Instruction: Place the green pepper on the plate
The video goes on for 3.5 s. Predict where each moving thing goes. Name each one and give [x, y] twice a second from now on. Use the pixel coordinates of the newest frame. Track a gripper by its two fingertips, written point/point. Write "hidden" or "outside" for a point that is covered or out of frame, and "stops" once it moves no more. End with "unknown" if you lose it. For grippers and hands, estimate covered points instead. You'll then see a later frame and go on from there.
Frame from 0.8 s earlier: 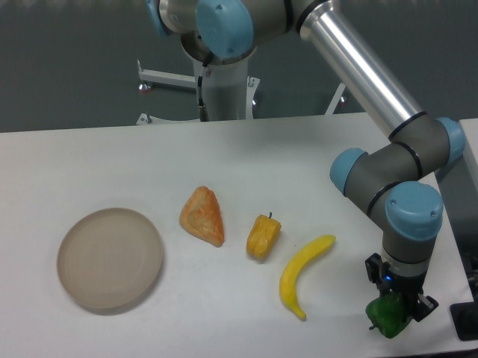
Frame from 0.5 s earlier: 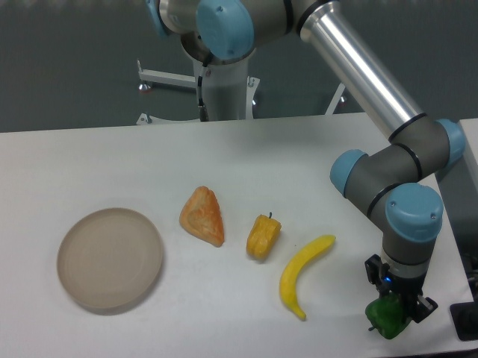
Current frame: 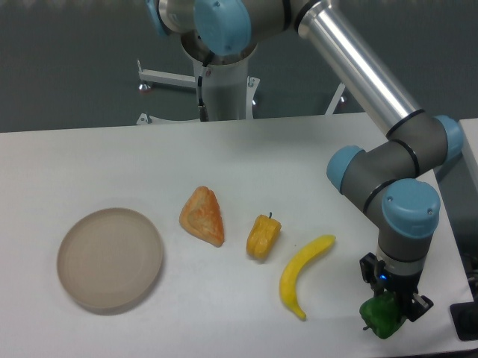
green pepper: [382, 315] [347, 289] [256, 254] [201, 255] [147, 255] [119, 255] stops
gripper: [396, 314]/[386, 305] [358, 287]/[349, 279] [270, 248]/[260, 241] [180, 240]/[169, 235] [138, 248]/[126, 244] [127, 249]/[116, 245] stops

